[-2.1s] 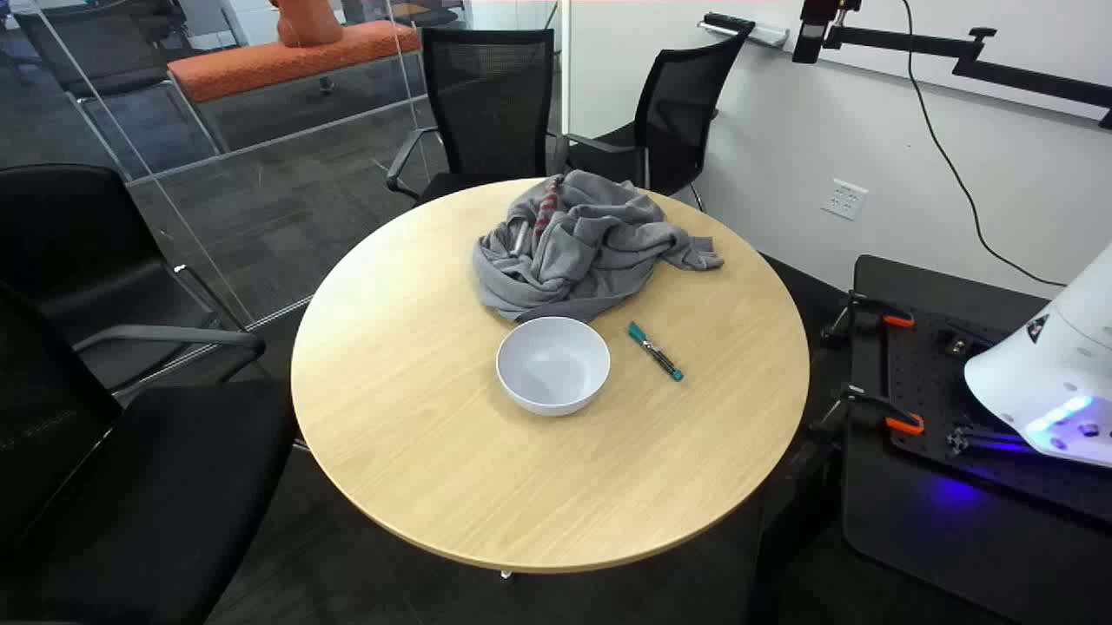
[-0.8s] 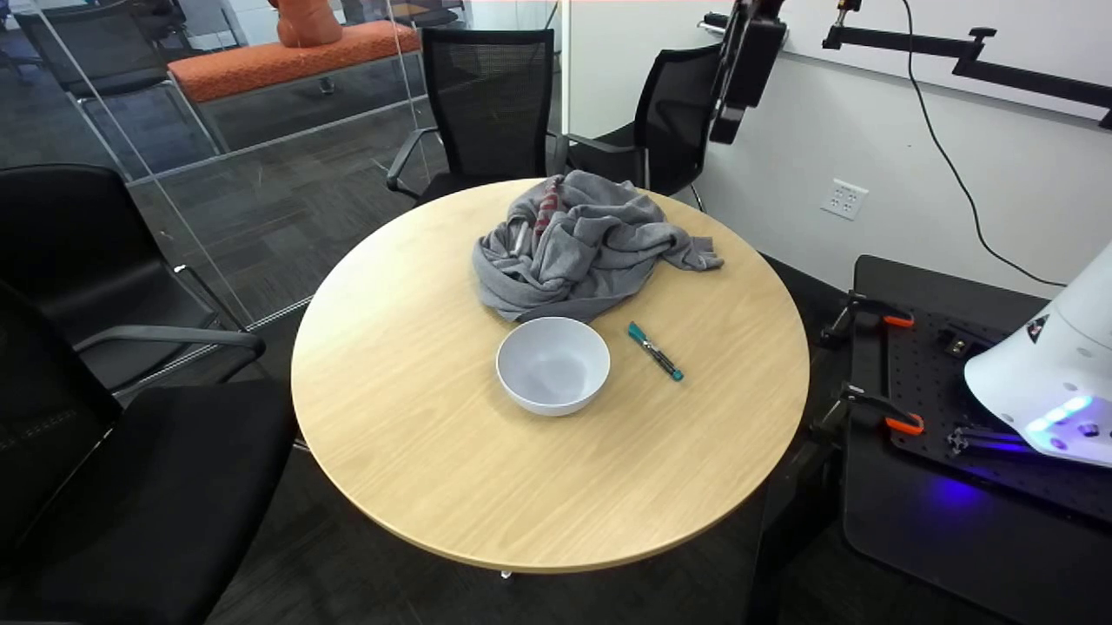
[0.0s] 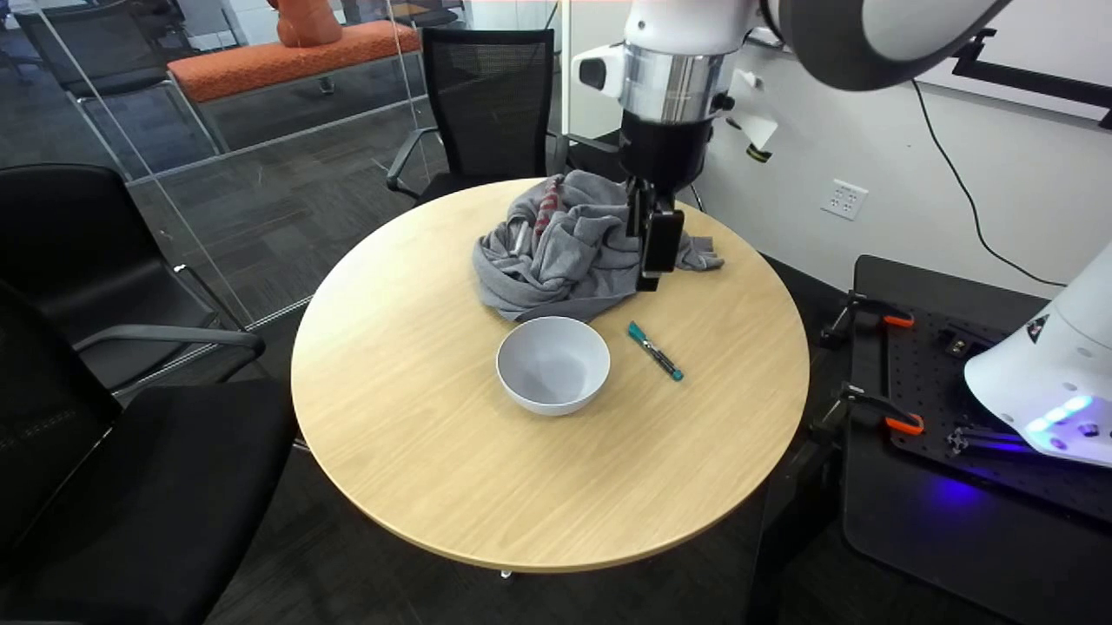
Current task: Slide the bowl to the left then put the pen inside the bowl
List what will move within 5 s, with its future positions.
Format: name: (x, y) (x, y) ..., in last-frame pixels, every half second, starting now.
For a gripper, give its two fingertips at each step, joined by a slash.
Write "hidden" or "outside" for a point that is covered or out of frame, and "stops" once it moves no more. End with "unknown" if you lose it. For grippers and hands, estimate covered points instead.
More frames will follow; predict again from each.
white bowl: (553, 366) (553, 366) (553, 366) (553, 366) (553, 366) (553, 366) (548, 367) (543, 368) (529, 381) (508, 407) (494, 428)
gripper: (633, 234)/(644, 283) (604, 295)/(617, 347) (591, 331)/(604, 384) (575, 348)/(583, 401) (567, 352)/(572, 404) (563, 362)/(568, 413) (549, 371)/(551, 419) (539, 392)/(539, 416) (524, 421)/(525, 427) (517, 452)/(519, 458) (509, 482)/(512, 490)

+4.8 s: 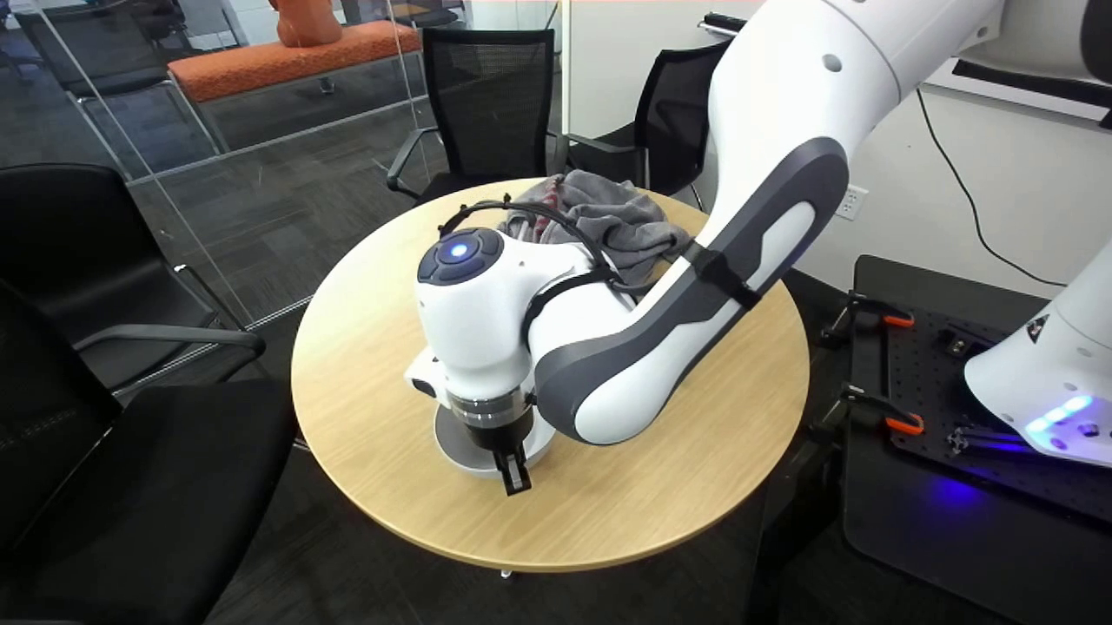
gripper: (512, 472)/(514, 479) (514, 482)/(523, 509) (501, 453)/(519, 510) (478, 415)/(494, 476) (523, 348)/(519, 406) (605, 315)/(582, 360) (655, 311)/(617, 341) (670, 317)/(621, 331) (669, 325)/(620, 335) (670, 331)/(622, 342) (673, 333)/(629, 347)

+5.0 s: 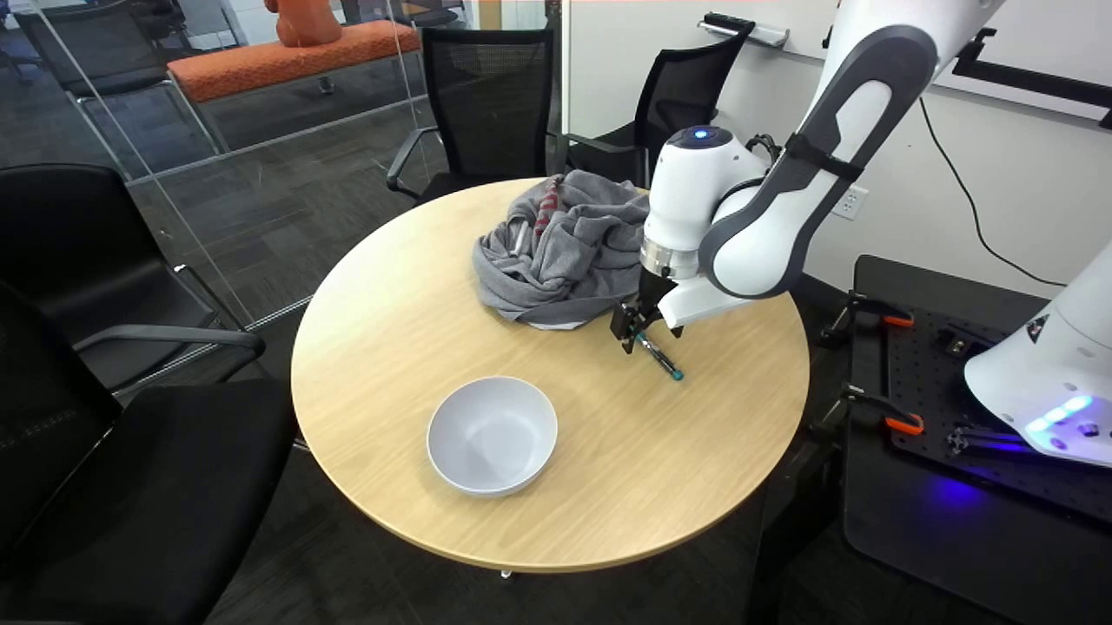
teal and black pen: (655, 351) (655, 351) (655, 351) (633, 345) (603, 336) (573, 328) (535, 334) (511, 351) (495, 392) (494, 415) (495, 435)
gripper: (673, 333)/(629, 347) (672, 333)/(630, 350) (664, 341)/(637, 352) (653, 346)/(644, 350) (632, 339)/(624, 343) (578, 321)/(571, 327) (532, 326)/(527, 335) (506, 344)/(505, 355) (491, 386)/(492, 397) (489, 399)/(492, 412) (480, 383)/(487, 427)

